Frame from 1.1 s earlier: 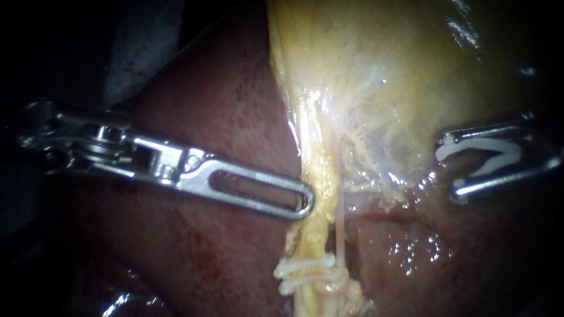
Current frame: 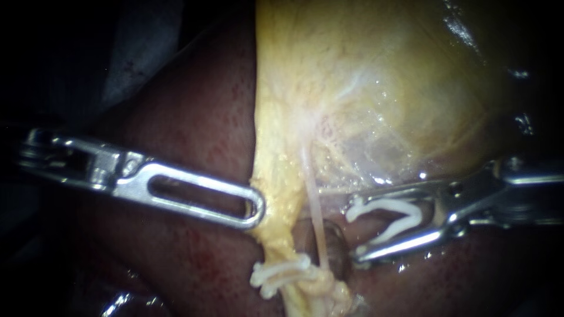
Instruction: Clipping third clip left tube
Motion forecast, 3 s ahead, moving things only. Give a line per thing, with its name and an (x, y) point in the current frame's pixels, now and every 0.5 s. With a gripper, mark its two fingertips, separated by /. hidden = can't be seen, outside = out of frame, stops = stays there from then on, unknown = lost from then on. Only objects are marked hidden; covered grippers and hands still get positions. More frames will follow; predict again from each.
white surgical clip: (384, 224) (341, 234) (298, 245) (282, 246) (275, 246) (276, 242) (273, 239)
right gripper: (347, 205)/(354, 259) (308, 216)/(308, 269) (268, 226)/(263, 280) (254, 231)/(251, 280) (246, 233)/(245, 278) (244, 235)/(243, 266) (239, 238)/(238, 252)

